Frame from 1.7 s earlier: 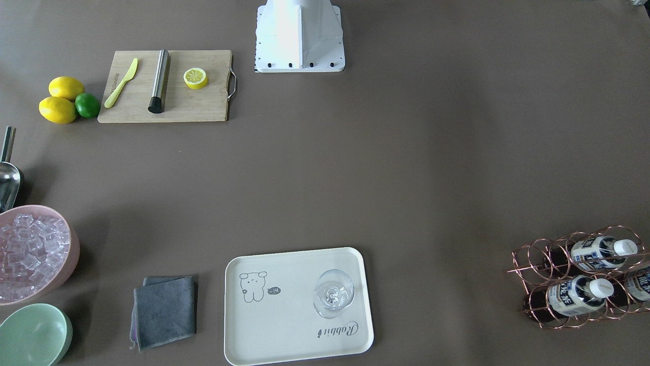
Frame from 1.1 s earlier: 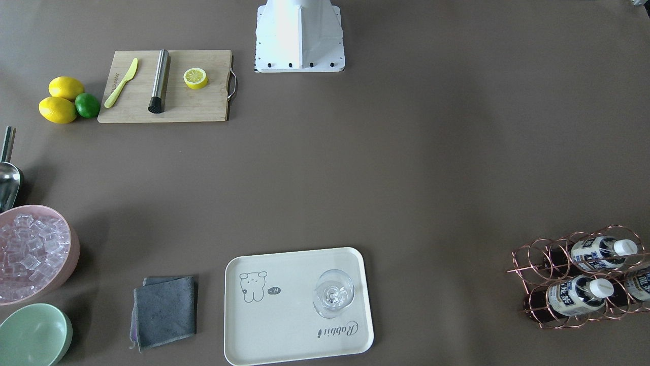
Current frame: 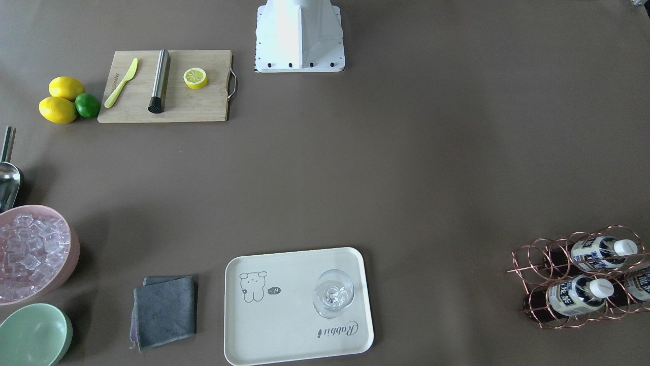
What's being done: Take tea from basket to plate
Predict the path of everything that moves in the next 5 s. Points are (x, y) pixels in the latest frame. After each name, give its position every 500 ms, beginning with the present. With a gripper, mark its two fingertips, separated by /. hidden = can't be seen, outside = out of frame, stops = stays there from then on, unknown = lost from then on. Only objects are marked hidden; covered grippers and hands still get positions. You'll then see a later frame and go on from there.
copper wire basket: (593, 277) (593, 277) (593, 277) (593, 277) (593, 277) (593, 277) (592, 273) (581, 244) (571, 215) (537, 196) (494, 182)
tea bottle with white cap: (568, 298) (568, 298) (568, 298) (568, 298) (568, 298) (568, 298) (566, 295) (555, 268) (544, 242) (508, 222) (460, 204)
tea bottle with white cap: (590, 255) (590, 255) (590, 255) (590, 255) (590, 255) (590, 255) (589, 252) (580, 222) (570, 192) (538, 174) (495, 161)
tea bottle with white cap: (640, 286) (640, 286) (640, 286) (640, 286) (640, 286) (640, 286) (639, 283) (632, 256) (625, 230) (589, 214) (541, 202)

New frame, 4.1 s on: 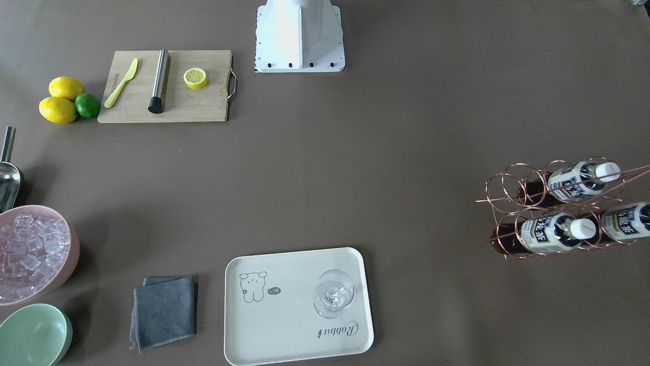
copper wire basket: (568, 206) (525, 192) (482, 177) (436, 162) (391, 148) (360, 138) (343, 111) (337, 114) (324, 121) (317, 125) (317, 123)
tea bottle with white cap: (541, 235) (494, 217) (447, 199) (401, 182) (361, 168) (330, 157) (314, 136) (307, 139) (289, 140) (279, 140) (280, 140)
tea bottle with white cap: (568, 184) (526, 170) (483, 157) (438, 142) (391, 126) (355, 115) (341, 91) (334, 95) (322, 101) (316, 105) (316, 104)
tea bottle with white cap: (623, 223) (575, 211) (528, 199) (480, 183) (436, 160) (403, 143) (385, 119) (380, 122) (365, 133) (355, 139) (356, 137)
right gripper: outside outside outside (497, 106)/(500, 124) (431, 74)/(433, 90) (384, 53)/(387, 69) (359, 50)/(362, 64) (351, 51)/(354, 65) (334, 52)/(336, 66) (324, 55)/(325, 68) (324, 57)/(325, 70)

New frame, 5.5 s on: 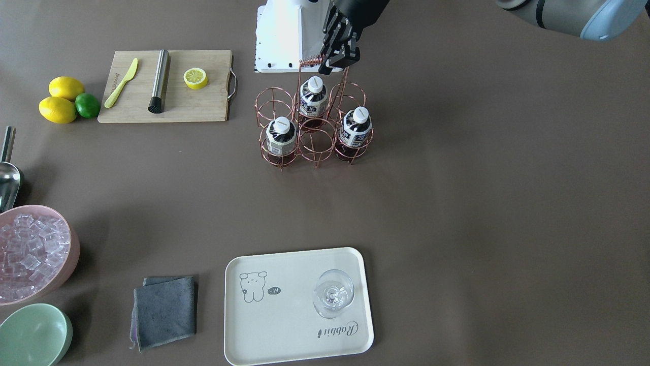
left gripper: outside outside outside outside (7, 168)/(2, 143) (31, 165)/(24, 140) (97, 149)/(94, 125) (168, 131)/(169, 110) (227, 119)/(231, 100) (251, 121)/(256, 105) (276, 124)/(282, 110)

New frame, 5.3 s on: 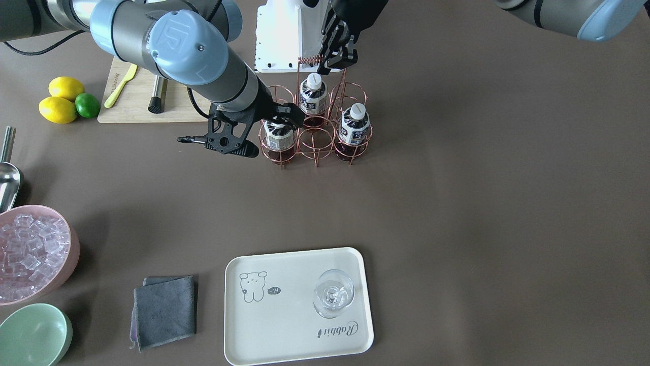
copper wire basket: (315, 121) (315, 121) (315, 121) (315, 121) (314, 121) (313, 121) (317, 121) (329, 122) (363, 132) (460, 169) (527, 197)
tea bottle with white cap: (279, 136) (278, 135) (276, 133) (274, 138) (269, 154) (261, 195) (255, 247) (257, 269) (259, 284) stops
tea bottle with white cap: (313, 99) (312, 99) (311, 99) (311, 100) (311, 100) (311, 100) (316, 101) (329, 101) (363, 110) (458, 144) (525, 170)
tea bottle with white cap: (352, 130) (352, 130) (352, 129) (352, 129) (352, 129) (352, 131) (356, 135) (372, 136) (410, 143) (515, 172) (585, 201)
left gripper: (292, 126)/(300, 114) (287, 120)/(295, 107) (282, 114)/(290, 100) (277, 114)/(285, 101) (272, 129)/(279, 116) (264, 177)/(270, 165) (257, 241)/(262, 228) (258, 264)/(263, 251) (265, 281)/(269, 267) (289, 280)/(292, 266) (286, 250)/(289, 237)
right gripper: (322, 58)/(323, 72) (322, 58)/(323, 72) (321, 57)/(322, 71) (321, 57)/(322, 71) (321, 57)/(322, 71) (322, 55)/(323, 69) (331, 52)/(332, 66) (351, 49)/(353, 65) (400, 55)/(404, 73) (536, 89)/(545, 110) outside

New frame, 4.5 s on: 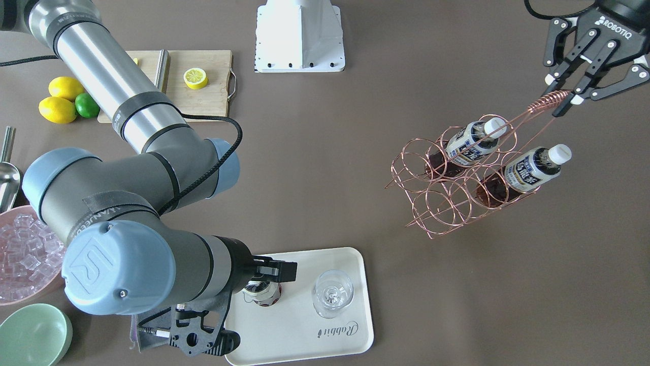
copper wire basket: (468, 172) (532, 199) (569, 227) (592, 255) (615, 283) (611, 291) (606, 295) (603, 299) (599, 298) (595, 298) (592, 297)
tea bottle with white cap: (466, 147) (530, 172) (568, 200) (594, 230) (620, 260) (617, 270) (612, 274) (608, 278) (605, 277) (601, 274) (596, 268)
tea bottle with white cap: (524, 175) (590, 203) hidden hidden hidden (646, 321) (644, 324) (642, 326) (640, 326) (638, 324) (637, 321)
left gripper: (291, 280)/(295, 266) (285, 247)/(288, 234) (242, 217)/(243, 203) (179, 189)/(178, 173) (116, 160)/(112, 143) (71, 144)/(65, 125) (35, 132)/(31, 119) (2, 121)/(0, 114) outside outside outside

